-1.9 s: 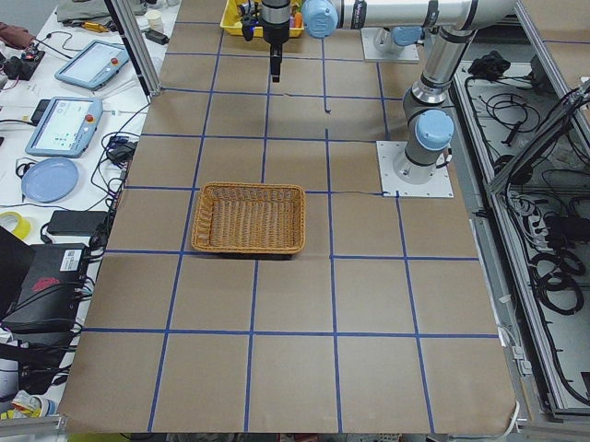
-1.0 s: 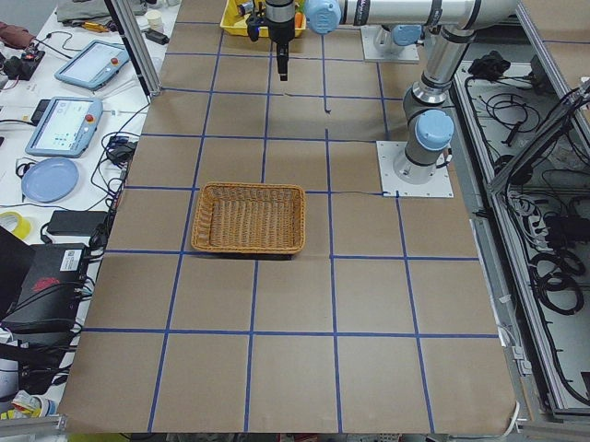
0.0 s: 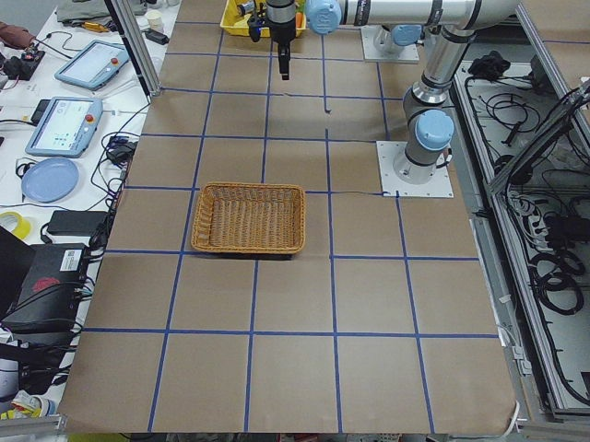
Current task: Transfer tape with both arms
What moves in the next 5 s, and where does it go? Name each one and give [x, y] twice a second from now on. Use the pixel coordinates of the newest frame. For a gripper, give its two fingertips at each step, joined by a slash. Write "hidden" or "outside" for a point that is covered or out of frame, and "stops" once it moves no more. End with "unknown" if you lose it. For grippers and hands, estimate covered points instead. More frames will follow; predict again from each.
robot's right gripper: outside outside outside outside outside [270, 2]/outside [274, 12]/[268, 5] [273, 12]/[271, 10] outside outside [242, 23]/[241, 20]

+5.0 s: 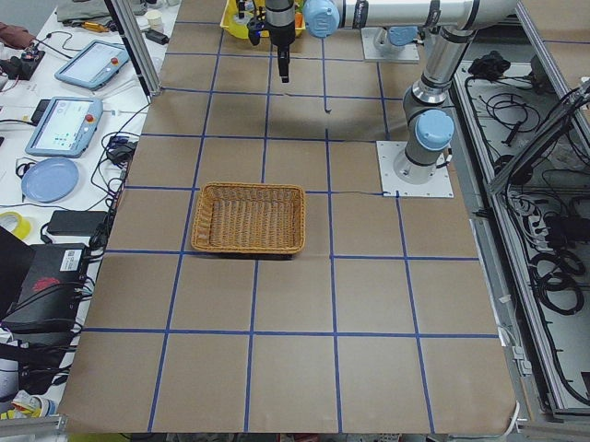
yellow tape roll: [242, 23] [240, 53] [237, 82] [238, 87] stops
robot's left gripper: [286, 83]/[286, 64] [286, 84]/[286, 65] [286, 85]/[286, 66] [285, 85]/[286, 66] [284, 84]/[284, 65] [266, 78]/[267, 59] [253, 73]/[253, 54] [239, 86]/[240, 67] [237, 101]/[238, 83] [241, 104]/[242, 86] [242, 102]/[243, 92]
robot's right gripper: [242, 21]/[241, 18] [235, 58]/[235, 55] [237, 75]/[237, 72] [240, 84]/[240, 80] [240, 65]/[238, 52] [261, 12]/outside outside stops

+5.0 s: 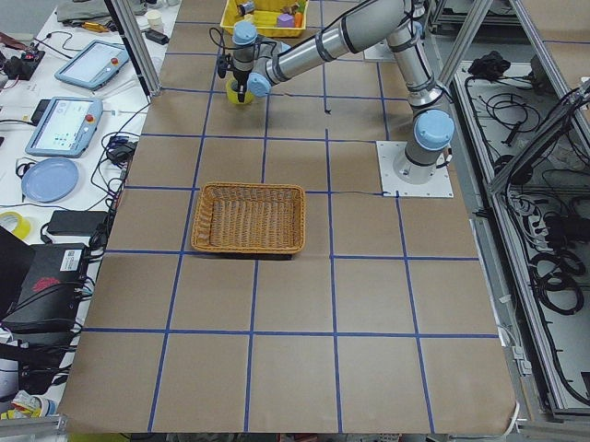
yellow tape roll: [240, 90] [237, 92] [235, 97] [244, 139] [254, 182] [259, 203] [260, 208] [261, 214] stops
robot's left gripper: [242, 103]/[243, 91] [240, 98]/[241, 94] [231, 105]/[232, 101] [228, 134]/[230, 130] [246, 196]/[247, 191] [258, 224]/[260, 219] [253, 230]/[255, 221] [237, 219]/[242, 197] [243, 166]/[244, 144] [264, 119]/[261, 98] [274, 86]/[273, 66]

